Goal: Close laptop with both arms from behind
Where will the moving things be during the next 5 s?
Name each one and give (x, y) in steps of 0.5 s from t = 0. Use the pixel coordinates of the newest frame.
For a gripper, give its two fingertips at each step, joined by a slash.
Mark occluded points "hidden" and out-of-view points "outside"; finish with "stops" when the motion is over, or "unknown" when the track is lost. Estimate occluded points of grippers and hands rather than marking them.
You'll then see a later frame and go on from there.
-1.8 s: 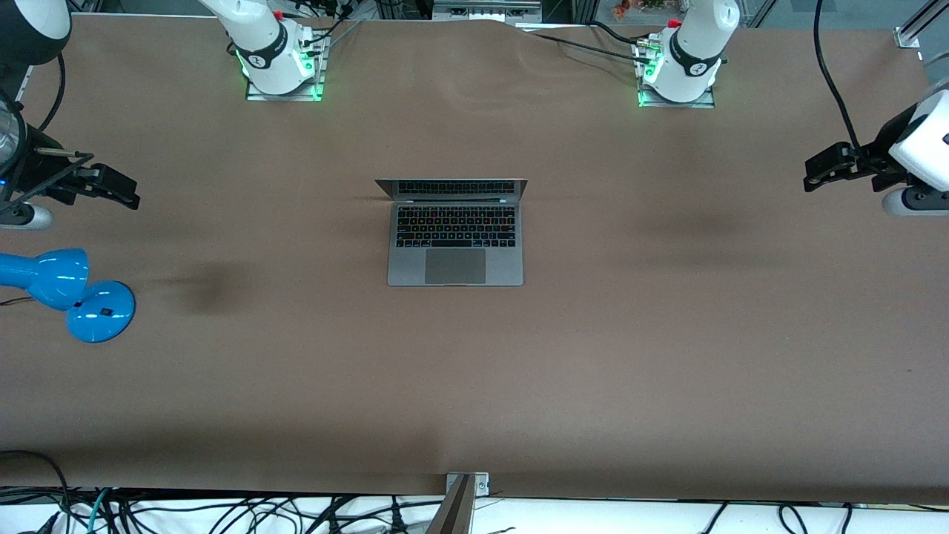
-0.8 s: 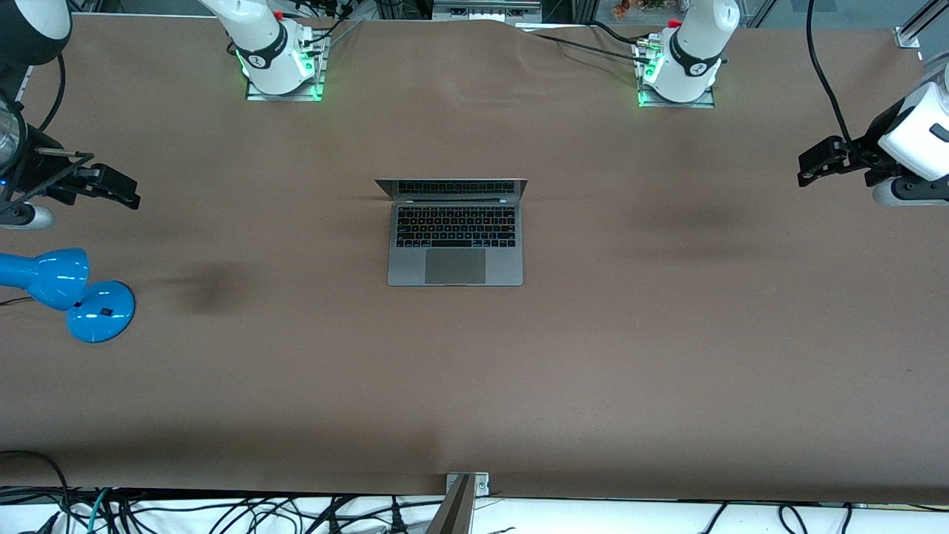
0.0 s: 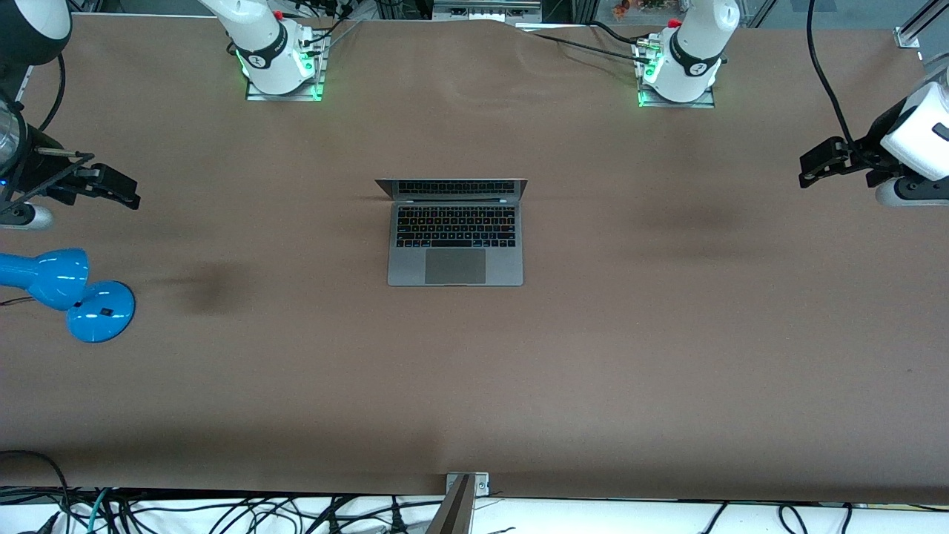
robot's left gripper: (803, 182)/(867, 180) (804, 182)/(867, 180) (795, 181)/(857, 180) (732, 176)/(792, 176) (623, 162)/(678, 157) (561, 158)/(611, 152) (533, 157)/(574, 150) (517, 154)/(534, 150) (516, 162)/(516, 162) (517, 178)/(517, 178) (519, 193)/(520, 193)
robot's right gripper: (77, 200)/(135, 204) (77, 200)/(135, 204) (78, 200)/(136, 203) (133, 183)/(189, 181) (202, 172)/(254, 163) (281, 161)/(330, 155) (349, 144)/(376, 141) (391, 154)/(392, 154) (391, 166)/(391, 166) (384, 183)/(385, 182) (388, 201)/(388, 201)

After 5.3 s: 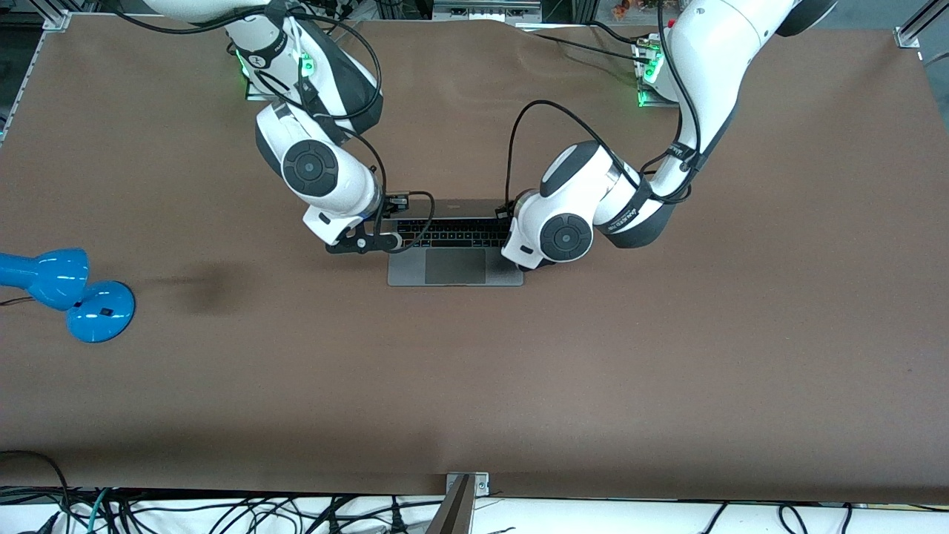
robot's left gripper: (519, 200)/(520, 200) (521, 218)/(521, 218) (520, 230)/(521, 229) (518, 236)/(518, 236) (516, 239)/(517, 239) (516, 240)/(517, 239) (510, 251)/(535, 241) (538, 253)/(579, 236) (623, 255)/(671, 243) (740, 232)/(797, 226) (781, 210)/(840, 208)
robot's right gripper: (385, 212)/(386, 212) (384, 227)/(385, 227) (380, 243)/(380, 243) (387, 258)/(388, 258) (396, 268)/(396, 268) (398, 270)/(398, 270) (378, 283)/(400, 280) (307, 277)/(351, 274) (221, 273)/(270, 271) (174, 248)/(229, 250) (89, 173)/(147, 179)

